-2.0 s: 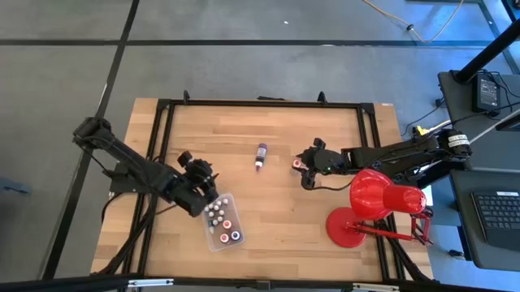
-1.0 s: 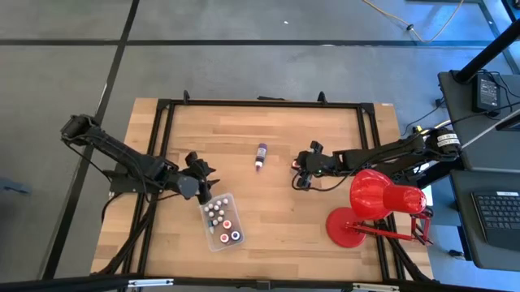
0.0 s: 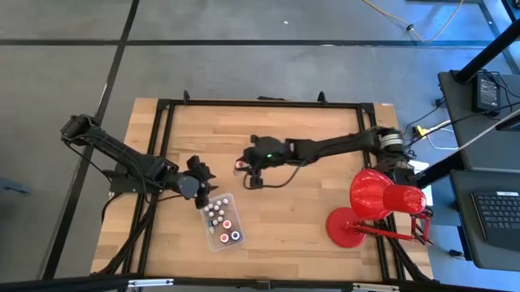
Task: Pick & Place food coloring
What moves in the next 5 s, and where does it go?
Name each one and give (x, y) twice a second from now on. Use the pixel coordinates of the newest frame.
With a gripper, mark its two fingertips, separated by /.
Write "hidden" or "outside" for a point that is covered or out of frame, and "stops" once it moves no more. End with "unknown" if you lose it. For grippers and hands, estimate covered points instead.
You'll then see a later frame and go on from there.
red food coloring bottle: (240, 166) (234, 174) stops
robot's left gripper: (216, 177)/(218, 186) (216, 179)/(218, 189) (216, 180)/(218, 189) (216, 180)/(219, 189) (226, 181)/(226, 191) (234, 178)/(234, 189) (236, 178)/(235, 192) (234, 164)/(237, 176) (231, 163)/(234, 176) (233, 167)/(235, 179) (233, 169)/(234, 179)
robot's right gripper: (237, 169)/(238, 162) (230, 176)/(230, 169) (232, 177)/(232, 168) (241, 170)/(241, 160) (267, 169)/(267, 160) (291, 176)/(292, 165) stops

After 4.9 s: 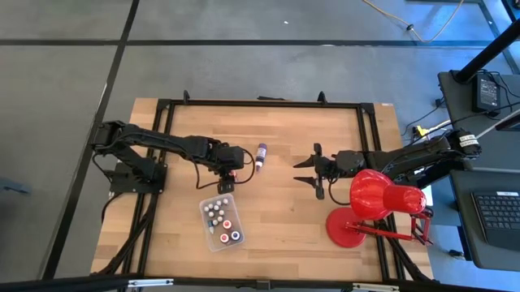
red food coloring bottle: (233, 176) (233, 176) hidden hidden hidden hidden (221, 239) hidden hidden (215, 241) (215, 241)
robot's left gripper: (233, 169)/(234, 180) (233, 171)/(234, 178) (232, 170)/(233, 176) (224, 178)/(226, 184) (204, 212)/(208, 218) (211, 231)/(214, 237) (217, 236)/(220, 243) (218, 236)/(221, 244) (216, 235)/(218, 244) (216, 187)/(220, 195) (215, 171)/(219, 178)
robot's right gripper: (293, 178)/(293, 167) (293, 178)/(293, 167) (293, 177)/(293, 167) (293, 177)/(294, 167) (293, 177)/(294, 167) (293, 177)/(294, 167) (293, 177)/(294, 167) (293, 177)/(294, 167) (294, 177)/(294, 167) (292, 176)/(293, 166) (279, 174)/(280, 164)

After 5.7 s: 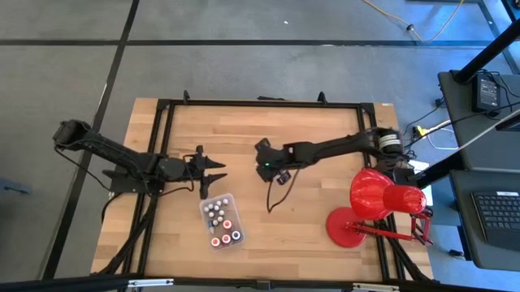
purple food coloring bottle: hidden (261, 156) (260, 155) (261, 155) (256, 158) (251, 162) (250, 165) (254, 166) stops
robot's right gripper: (266, 166)/(261, 158) (264, 167)/(258, 161) (263, 165)/(256, 160) (260, 161)/(256, 158) (240, 166)/(238, 159) (240, 168)/(240, 162) (246, 165)/(246, 159) (253, 167)/(253, 161) (253, 168)/(254, 161) (252, 170)/(253, 158) (252, 168)/(254, 151)

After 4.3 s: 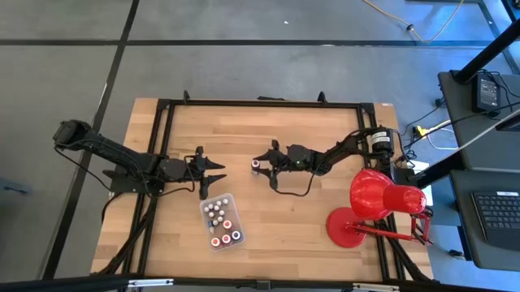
robot's left gripper: (226, 168)/(227, 175) (226, 167)/(227, 175) (226, 167)/(227, 175) (226, 165)/(227, 178) (241, 153)/(243, 165) (261, 151)/(262, 163) (256, 157)/(257, 169) (255, 160)/(255, 169) (255, 162)/(255, 168) (239, 161)/(240, 167) (212, 198)/(215, 204)
robot's right gripper: (253, 169)/(253, 160) (251, 170)/(253, 154) (263, 173)/(262, 157) (290, 174)/(289, 157) (292, 184)/(290, 167) stops

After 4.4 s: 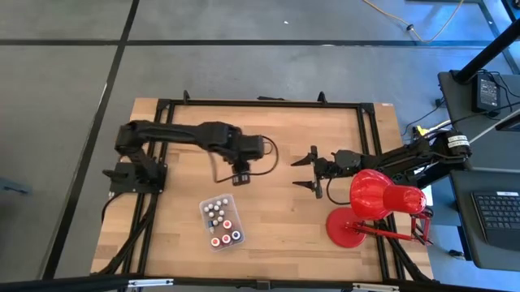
robot's left gripper: (246, 160)/(247, 166) (215, 190)/(217, 196) (209, 219)/(212, 225) (222, 223)/(224, 230) (223, 223)/(226, 230) (223, 222)/(226, 230) (223, 221)/(225, 230) (221, 177)/(226, 186) (232, 155)/(235, 165) (213, 148)/(215, 156) (205, 148)/(207, 156)
robot's right gripper: (292, 182)/(291, 165) (292, 182)/(291, 165) (291, 181)/(290, 164) (291, 181)/(290, 164) (291, 181)/(290, 164) (291, 181)/(290, 164) (291, 181)/(290, 164) (291, 181)/(290, 164) (305, 183)/(302, 167) (313, 178)/(311, 161) (316, 173)/(315, 157)

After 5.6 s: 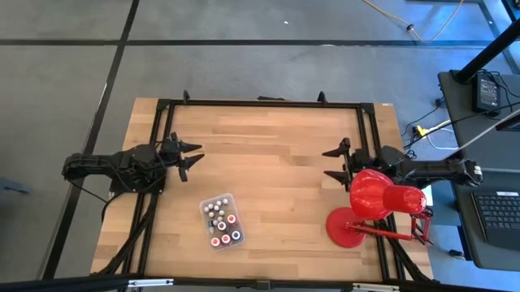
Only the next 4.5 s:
robot's right gripper: (323, 171)/(321, 154) (328, 165)/(328, 149) (328, 159)/(330, 143) stops

